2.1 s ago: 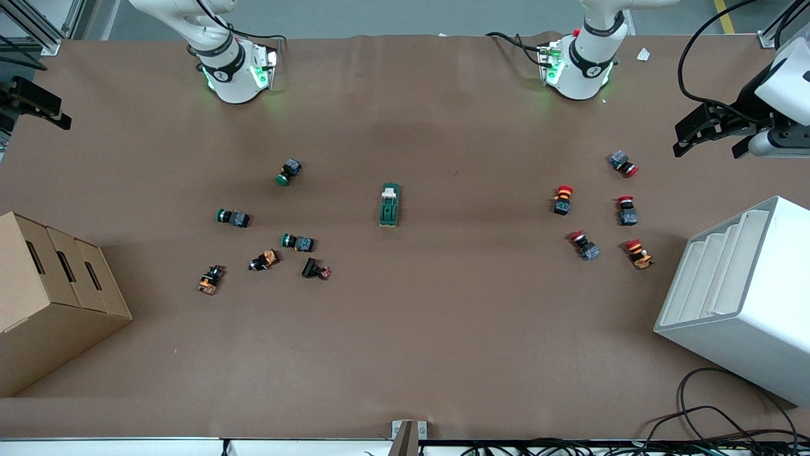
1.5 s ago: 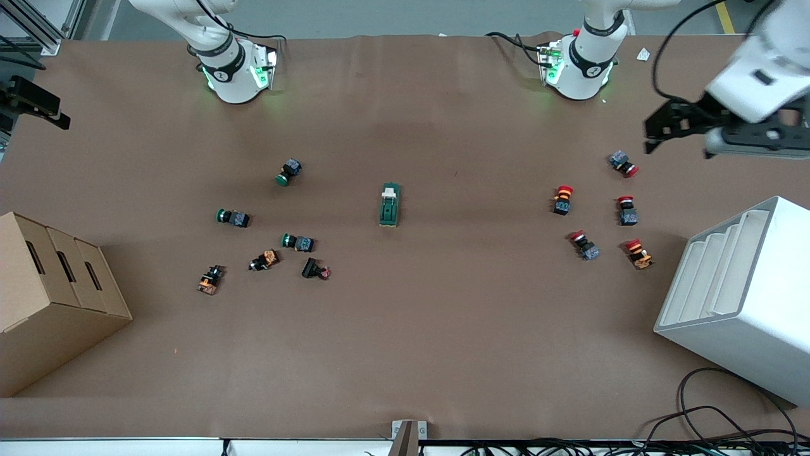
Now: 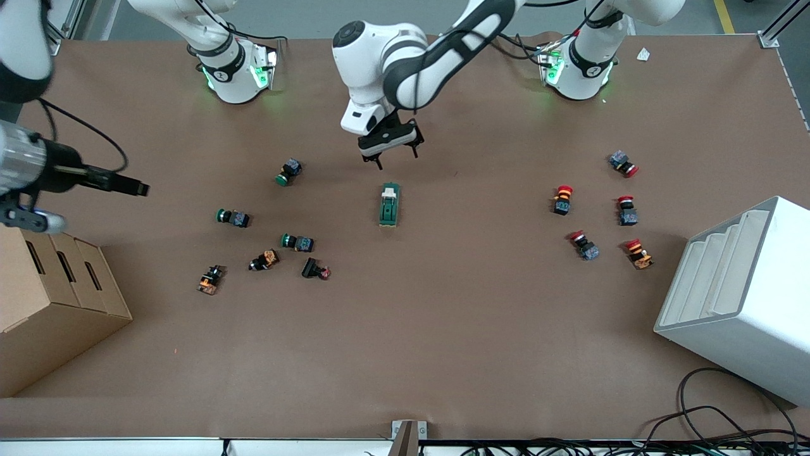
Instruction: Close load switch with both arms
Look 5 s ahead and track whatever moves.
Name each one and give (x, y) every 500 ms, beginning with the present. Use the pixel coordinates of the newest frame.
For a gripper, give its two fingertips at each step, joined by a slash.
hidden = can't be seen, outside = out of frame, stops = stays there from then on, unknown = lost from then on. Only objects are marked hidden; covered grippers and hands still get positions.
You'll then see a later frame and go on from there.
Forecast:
robot's left gripper: (381, 167)/(414, 156) (374, 177)/(404, 167) (376, 182)/(406, 178) (375, 189)/(405, 189) stops
robot's right gripper: (106, 180)/(145, 190) (202, 199)/(236, 220) (291, 208)/(319, 228) (342, 206)/(367, 223) (370, 193)/(394, 210) (384, 190)/(407, 206) (387, 186)/(409, 203) (388, 188)/(411, 205) (388, 189)/(411, 207) (389, 197)/(411, 216) (390, 204)/(412, 223)

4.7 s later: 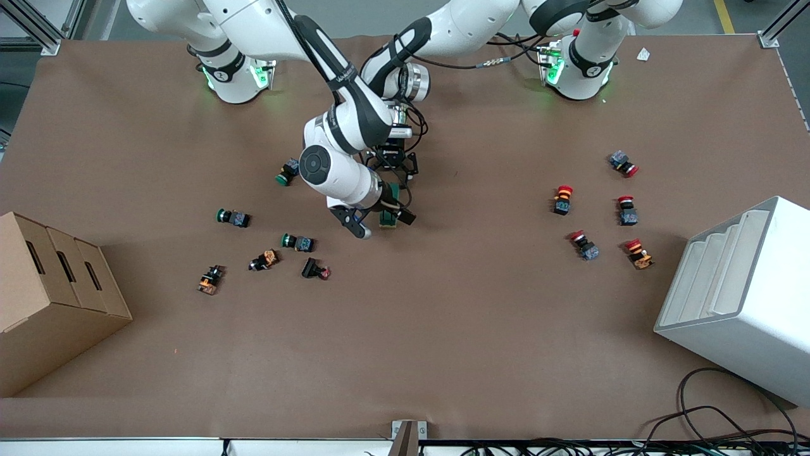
robot's left gripper: (374, 190)/(404, 191) (374, 190)/(404, 191) (375, 191)/(405, 192) (375, 194)/(405, 194) (374, 190)/(405, 187) (372, 180)/(407, 170) (436, 206)/(479, 189) (554, 231)/(604, 215) (646, 201)/(704, 196) (674, 154)/(730, 154) (667, 149)/(722, 151)
robot's right gripper: (390, 199)/(412, 217) (389, 207)/(411, 227) (389, 216)/(410, 236) (390, 222)/(411, 242) (332, 242)/(359, 260) (199, 236)/(236, 243) (77, 206)/(123, 206) (22, 187)/(72, 190) (13, 177)/(64, 182) (19, 175)/(69, 179) (33, 156)/(83, 159)

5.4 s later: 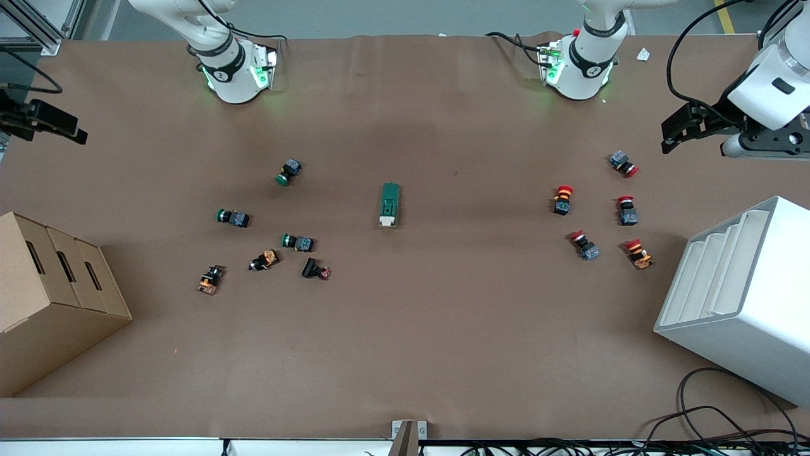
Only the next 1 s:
robot's right gripper: (36, 136)/(85, 139) (26, 116)/(77, 119) (19, 113)/(70, 117)

